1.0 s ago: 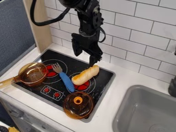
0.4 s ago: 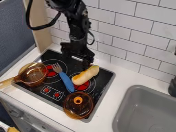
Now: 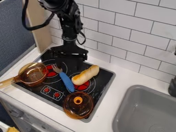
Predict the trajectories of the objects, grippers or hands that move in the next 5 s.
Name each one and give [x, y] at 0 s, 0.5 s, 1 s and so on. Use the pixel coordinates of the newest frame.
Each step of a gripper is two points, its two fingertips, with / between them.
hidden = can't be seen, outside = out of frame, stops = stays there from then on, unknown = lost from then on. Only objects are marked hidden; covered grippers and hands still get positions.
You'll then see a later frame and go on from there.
blue-handled fork: [64, 78] [64, 78] [64, 78] [68, 77] [75, 77] [83, 77] [89, 79] [94, 84] [100, 90] [96, 85] [88, 78]
toy bread loaf: [86, 75] [86, 75] [86, 75] [86, 75] [86, 75] [86, 75] [85, 75] [85, 74] [84, 73] [80, 69] [72, 64]
black robot gripper: [59, 68]/[79, 69] [56, 73]/[76, 72] [54, 79]/[72, 75] [58, 80]/[75, 76] [67, 80]/[81, 76] [76, 79]/[87, 76] [84, 81]/[93, 78] [90, 88]/[100, 85] [96, 94]/[106, 91] [92, 89]/[102, 87] [85, 81]/[93, 78]

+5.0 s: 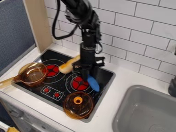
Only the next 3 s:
blue-handled fork: [88, 78] [79, 70] [73, 66] [75, 73] [77, 78] [77, 80] [77, 80]
toy bread loaf: [72, 64] [62, 57] [57, 53] stops
black robot gripper: [85, 81]/[93, 78] [76, 74]/[84, 71] [70, 70]/[77, 67] [71, 76]/[80, 73] [73, 81]/[82, 78] [71, 82]/[83, 80] [67, 82]/[83, 80]

